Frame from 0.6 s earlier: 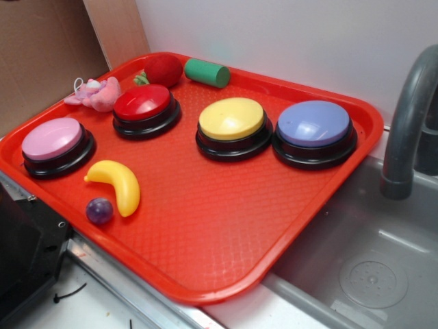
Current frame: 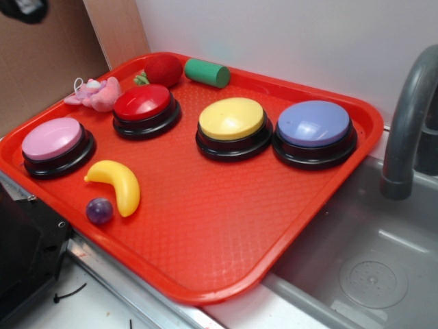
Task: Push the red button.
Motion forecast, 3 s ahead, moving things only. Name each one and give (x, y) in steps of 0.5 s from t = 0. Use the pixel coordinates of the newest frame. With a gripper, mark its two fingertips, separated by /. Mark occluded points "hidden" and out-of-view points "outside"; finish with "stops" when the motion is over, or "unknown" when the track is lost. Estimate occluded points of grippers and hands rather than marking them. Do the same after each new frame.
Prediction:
robot's right gripper: outside/(28, 7) (72, 42)/(112, 50) (120, 83)/(154, 93) (126, 93)/(160, 103) (111, 73)/(146, 81) (101, 59)/(137, 67) (86, 37)/(123, 42)

